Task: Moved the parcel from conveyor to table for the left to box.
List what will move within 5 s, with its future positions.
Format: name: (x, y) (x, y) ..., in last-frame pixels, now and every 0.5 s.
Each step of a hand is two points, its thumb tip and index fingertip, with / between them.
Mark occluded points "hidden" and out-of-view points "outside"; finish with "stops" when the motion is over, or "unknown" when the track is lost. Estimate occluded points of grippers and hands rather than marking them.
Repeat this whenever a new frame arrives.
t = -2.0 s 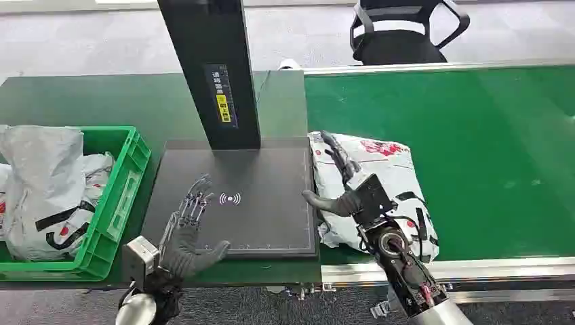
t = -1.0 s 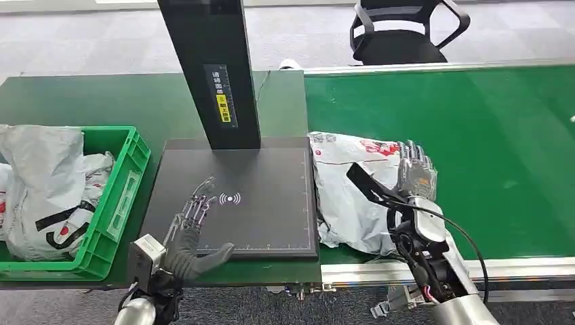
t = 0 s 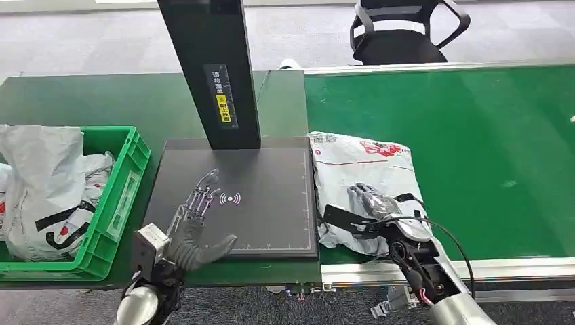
white plastic parcel with red and black print: (373, 196) (373, 198) (374, 203) (374, 206) (374, 206) (374, 206) (374, 206) (373, 207) (368, 210) (366, 213) (367, 216)
left robot hand: (234, 238)/(217, 171) (236, 239)/(219, 171) (236, 239)/(219, 172) (234, 241)/(217, 175) (230, 247)/(211, 182) (228, 247)/(208, 183) (228, 245)/(208, 180) (229, 243)/(209, 177) (230, 244)/(210, 178) (231, 245)/(211, 180) (231, 248)/(211, 184)
right robot hand: (352, 217)/(349, 188) (354, 218)/(352, 198) (355, 220)/(356, 203) (352, 217)/(353, 198) (348, 207)/(351, 177) (352, 205)/(358, 173) (358, 206)/(367, 176) (364, 206)/(373, 181) (366, 204)/(372, 185) stops

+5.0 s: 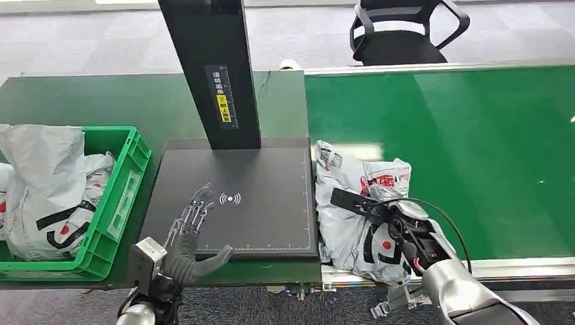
white plastic parcel with red and black print: (367, 216) (367, 203) (360, 155) (343, 142) (316, 163) (292, 182) (271, 198) (267, 203) stops
left robot hand: (231, 248)/(211, 184) (224, 250)/(203, 186) (215, 258)/(190, 193) (211, 252)/(184, 187) (213, 248)/(186, 182) (217, 245)/(191, 178) (223, 242)/(200, 175) (232, 240)/(212, 172) (236, 239)/(218, 171) (237, 239)/(220, 170) (232, 242)/(213, 174)
right robot hand: (367, 203)/(371, 187) (369, 190)/(372, 173) (370, 154)/(375, 135) (365, 146)/(374, 127) (333, 155)/(336, 136) (304, 165)/(303, 147) (280, 176)/(277, 158) (273, 180)/(270, 162) (273, 179)/(271, 150) (274, 176)/(273, 128) (283, 178)/(286, 119)

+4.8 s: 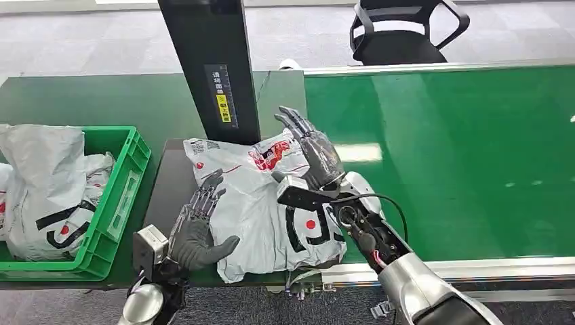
white plastic parcel with red and black print: (267, 206) (267, 206) (267, 206) (267, 206) (267, 206) (267, 206) (267, 206) (266, 204) (266, 203) (247, 201) (213, 192)
left robot hand: (237, 239)/(221, 170) (223, 248)/(201, 181) (211, 255)/(184, 189) (215, 252)/(188, 186) (252, 234)/(235, 167) (290, 217)/(282, 147) (312, 219)/(322, 158) (318, 236)/(333, 203) (317, 245)/(332, 226) (305, 229)/(317, 214) (269, 210)/(274, 193)
right robot hand: (274, 174)/(275, 115) (297, 183)/(303, 125) (317, 191)/(326, 133) (322, 188)/(333, 132) (333, 175)/(356, 120) (344, 161)/(378, 108) (346, 157)/(383, 105) (350, 156)/(390, 101) (351, 157)/(392, 101) (356, 162)/(400, 105) (360, 165)/(404, 108)

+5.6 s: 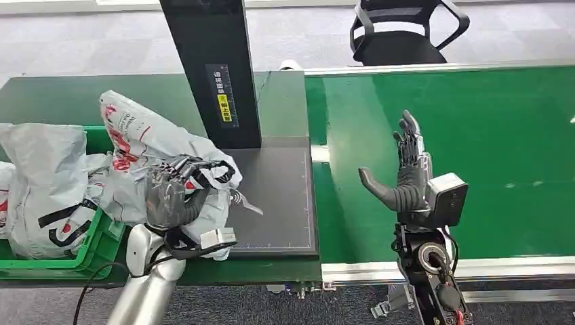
white plastic parcel with red and black print: (164, 178) (83, 175) (45, 220) (39, 215) (40, 158) (47, 131) (47, 146) (41, 174) (35, 191) (35, 194) (38, 196)
left robot hand: (206, 189)/(203, 167) (117, 202)/(90, 176) (45, 247)/(18, 233) (32, 247)/(8, 230) (29, 139)/(13, 121) (49, 81)/(43, 65) (64, 99)/(57, 84) (59, 131)/(51, 117) (42, 152)/(31, 140) (40, 154)/(23, 146) (46, 153)/(24, 150)
right robot hand: (361, 170)/(405, 111) (366, 165)/(409, 108) (367, 168)/(408, 110) (368, 176)/(410, 118) (371, 185)/(415, 127) (371, 186)/(413, 128) (368, 179)/(410, 119) (363, 174)/(403, 114) (359, 175)/(396, 114) (357, 175)/(393, 114) (355, 174)/(391, 112)

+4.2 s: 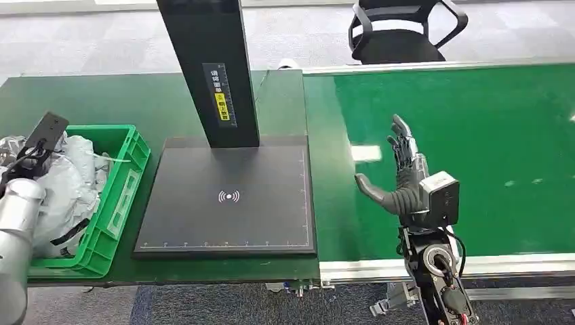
white plastic parcel with red and black print: (32, 193) (36, 195) (40, 197) (43, 199) (45, 197) (47, 195) (52, 190) stops
left robot hand: (36, 154)/(22, 144) (42, 154)/(23, 148) (48, 153)/(24, 152) (54, 153)/(25, 156) (56, 151)/(26, 155) (54, 149)/(25, 154) (5, 140)/(0, 148) (4, 137)/(0, 144) (33, 137)/(0, 140) (104, 165)/(71, 136) (186, 200)/(160, 133)
right robot hand: (358, 176)/(394, 115) (356, 174)/(392, 113) (354, 173)/(390, 111) (352, 171)/(388, 110) (353, 171)/(389, 109) (353, 170)/(389, 109) (352, 171)/(388, 110) (351, 174)/(385, 112) (350, 174)/(383, 111) (346, 181)/(374, 118) (341, 190)/(363, 127)

